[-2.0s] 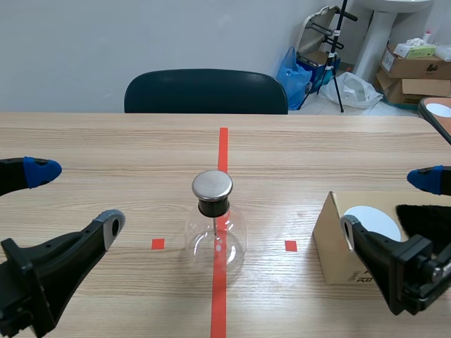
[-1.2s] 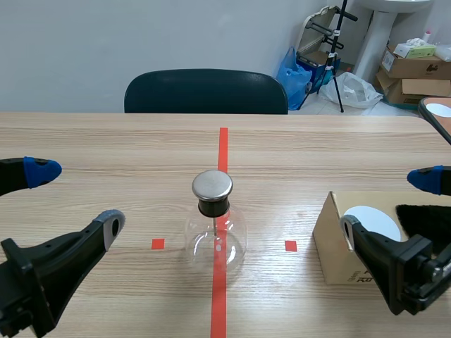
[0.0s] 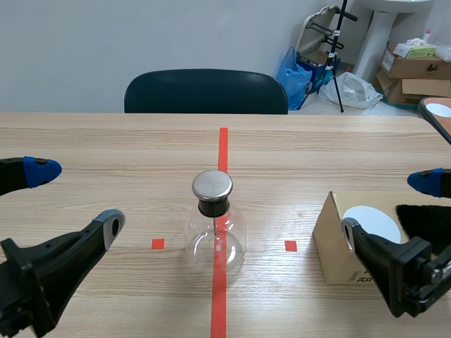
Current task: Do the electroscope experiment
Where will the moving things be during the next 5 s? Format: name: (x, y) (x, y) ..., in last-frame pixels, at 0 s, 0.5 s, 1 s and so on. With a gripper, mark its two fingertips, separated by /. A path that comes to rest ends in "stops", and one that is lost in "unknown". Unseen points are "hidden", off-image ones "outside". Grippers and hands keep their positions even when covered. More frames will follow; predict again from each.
robot's right gripper: (348, 229)/(408, 188) (352, 252)/(405, 186) (382, 332)/(402, 236) outside/(410, 277) outside/(420, 300) (393, 320)/(424, 262) (379, 297)/(410, 241) (373, 299)/(401, 243) (375, 299)/(403, 243) (385, 279)/(391, 268) (388, 274)/(388, 273)

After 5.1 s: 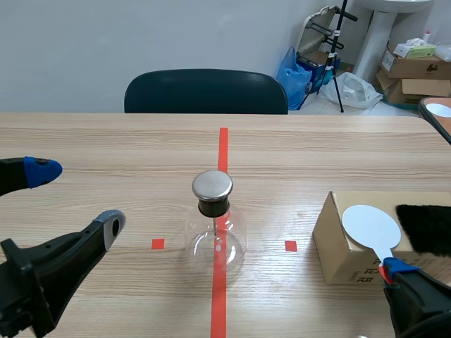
white plastic paddle with red-taped handle: (376, 238) (376, 238) (376, 238) (376, 238) (376, 238) (376, 238) (376, 238) (375, 238) (374, 238) (387, 212) (375, 193)
robot's right gripper: (388, 274)/(388, 273) (388, 274)/(388, 273) (388, 274)/(388, 273) (388, 274)/(388, 273) (388, 274)/(388, 273) (388, 274)/(388, 273) (388, 274)/(388, 273) (388, 274)/(388, 273) (388, 274)/(388, 273) (397, 247)/(398, 246) (405, 198)/(406, 197)

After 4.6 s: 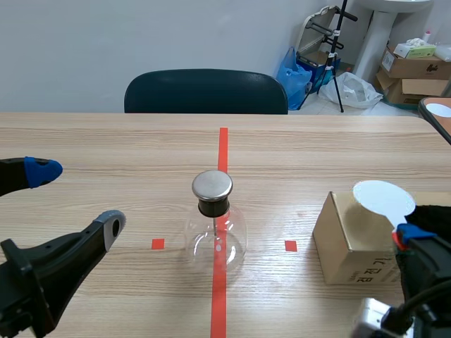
white plastic paddle with red-taped handle: (389, 208) (373, 191) (356, 173) (340, 156) (326, 157) (311, 159) (306, 159) stops
robot's left gripper: (65, 172)/(121, 214) (65, 172)/(121, 214) (66, 175)/(122, 217) (82, 222)/(82, 222) (122, 255)/(122, 255) (163, 247)/(163, 247) (163, 247)/(163, 247) (163, 247)/(163, 247) (166, 246)/(166, 246) (171, 245)/(171, 245) (171, 247)/(171, 247)
robot's right gripper: (401, 237)/(402, 236) (403, 193)/(404, 192) (369, 178)/(370, 176) (345, 184)/(345, 183) (323, 172)/(324, 171) (311, 178)/(311, 177) (310, 183)/(310, 182) stops

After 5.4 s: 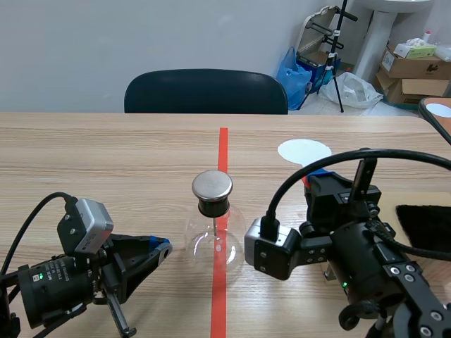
white plastic paddle with red-taped handle: (307, 159) (307, 159) (307, 159) (307, 159) (307, 159) (307, 159) (308, 151) (307, 157) (281, 167) (243, 174) (216, 186)
robot's right gripper: (311, 182)/(312, 181) (311, 182)/(312, 181) (311, 182)/(312, 181) (311, 182)/(312, 181) (311, 182)/(312, 181) (311, 182)/(312, 181) (311, 181)/(312, 180) (313, 177)/(313, 176) (298, 188)/(299, 186) (254, 202)/(254, 201) (235, 214)/(235, 213)

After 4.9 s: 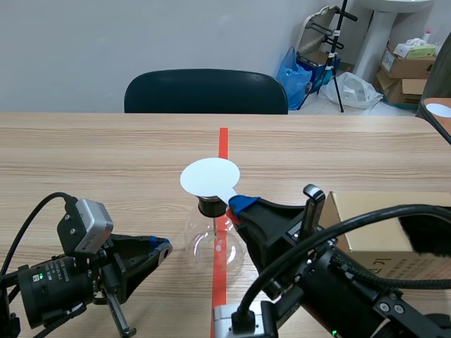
white plastic paddle with red-taped handle: (217, 186) (214, 187) (251, 172) (287, 159) (319, 153) (291, 157) (235, 177) (220, 184) (228, 180) (258, 172) (320, 158)
robot's right gripper: (237, 213)/(237, 212) (235, 214)/(235, 213) (246, 206)/(247, 205) (302, 183)/(302, 182) (323, 179)/(323, 178) (298, 184)/(298, 183) (240, 210)/(241, 209) (237, 212)/(237, 211) (238, 212)/(238, 211) (280, 189)/(280, 188) (339, 178)/(339, 177)

